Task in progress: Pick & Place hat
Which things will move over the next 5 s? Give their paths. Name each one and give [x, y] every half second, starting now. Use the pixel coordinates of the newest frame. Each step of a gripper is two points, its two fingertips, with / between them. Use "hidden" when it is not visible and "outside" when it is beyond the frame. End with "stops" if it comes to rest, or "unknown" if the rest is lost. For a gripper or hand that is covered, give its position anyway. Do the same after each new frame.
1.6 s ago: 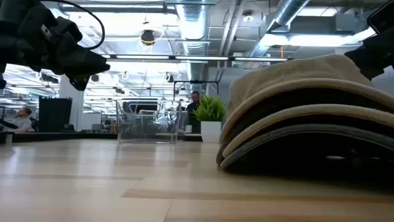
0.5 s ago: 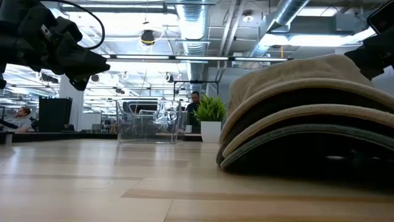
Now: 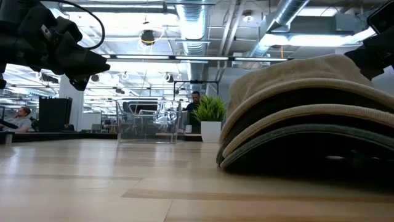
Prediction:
robot's left gripper: [109, 68]/[106, 63] [109, 68]/[106, 63] [109, 68]/[106, 63] [112, 46]/[109, 40] [96, 5]/outside [129, 36]/[121, 28] [149, 49]/[144, 43] [151, 62]/[147, 57] [148, 56]/[142, 50] [145, 60]/[139, 54] [144, 63]/[138, 58]
robot's right gripper: [364, 47]/[347, 58] [364, 47]/[347, 58] [364, 47]/[347, 58] [362, 14]/[344, 28] outside/[323, 3] [326, 6]/[316, 17] [331, 11]/[319, 21] [280, 30]/[275, 35] [283, 55]/[278, 56] [282, 81]/[278, 80] [280, 78]/[276, 77]

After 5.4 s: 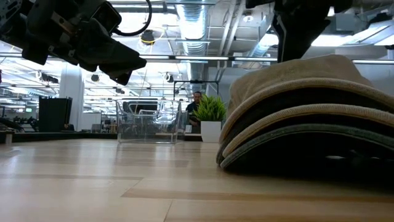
tan baseball cap: [311, 90] [311, 90] [311, 91] [309, 84] [306, 77] [300, 66] [287, 50] [268, 28] [245, 2] [233, 26] [241, 29]
robot's left gripper: [144, 63]/[138, 58] [144, 64]/[137, 59] [143, 65]/[137, 59] [143, 65]/[137, 60] [143, 66]/[137, 61] [143, 67]/[136, 62] [143, 67]/[136, 62] [144, 64]/[138, 58] [145, 61]/[138, 55] [141, 54]/[134, 47] [142, 51]/[135, 44]
robot's right gripper: [283, 73]/[280, 72] [288, 85]/[283, 81] [283, 87]/[282, 84] [281, 81]/[281, 81] [281, 49]/[281, 50] [278, 12]/[278, 13] outside outside outside outside outside

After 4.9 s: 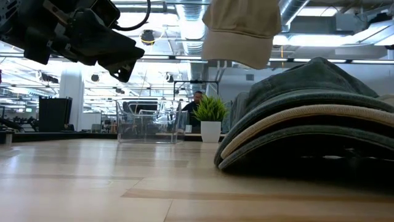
tan baseball cap: [241, 25] [244, 44] [257, 70] [257, 74] [256, 86] [254, 103] stops
robot's left gripper: [142, 53]/[134, 46] [153, 40]/[147, 35] [166, 53]/[163, 49] [168, 59]/[167, 56] [170, 57]/[170, 55] [170, 57]/[170, 55] [170, 57]/[170, 55] [170, 57]/[170, 55] [170, 58]/[170, 55] [170, 57]/[170, 55] [164, 43]/[160, 37]
robot's right gripper: outside [252, 12]/[251, 12] [259, 40]/[259, 40] [260, 42]/[260, 42] [260, 65]/[260, 65] [258, 83]/[257, 83] [256, 83]/[256, 83] [258, 82]/[256, 84] [258, 62]/[257, 63] [243, 19]/[243, 23] outside

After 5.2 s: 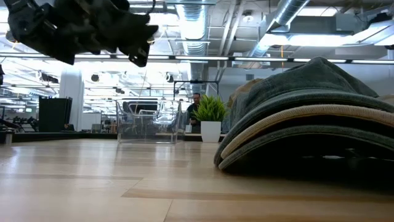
robot's left gripper: [156, 27]/[149, 20] outside outside [68, 9]/outside stops
robot's right gripper: outside [245, 3]/[246, 9] [256, 52]/[257, 54] [270, 63]/[271, 63] [274, 68]/[274, 67] [276, 82]/[276, 78] [276, 81]/[276, 79] [279, 82]/[279, 78] [274, 83]/[274, 77] [280, 92]/[280, 87] [286, 106]/[286, 102]

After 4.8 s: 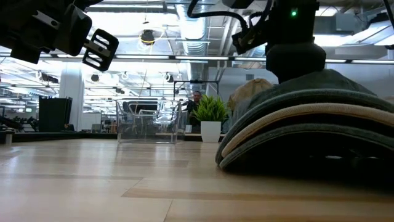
robot's right gripper: [285, 107]/[285, 101] [286, 101]/[286, 101] [261, 66]/[261, 66] [267, 59]/[267, 59] [282, 92]/[282, 86] [281, 110]/[281, 105] [283, 107]/[283, 107] [276, 83]/[276, 83] [273, 84]/[273, 84] [273, 100]/[273, 96] [276, 103]/[276, 103]

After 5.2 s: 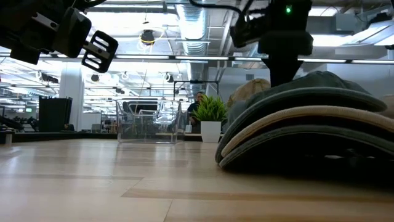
dark green baseball cap: [301, 104] [290, 84] [280, 68] [272, 60] [244, 47] [211, 46] [192, 48] [197, 46] [198, 48] [198, 50] [204, 49]
robot's left gripper: [67, 13]/outside [66, 12]/outside [53, 6]/outside [53, 6]/outside [52, 4]/outside outside outside outside outside outside outside
robot's right gripper: [274, 100]/[274, 100] [253, 55]/[253, 55] [243, 5]/[243, 7] outside outside outside outside outside outside outside outside

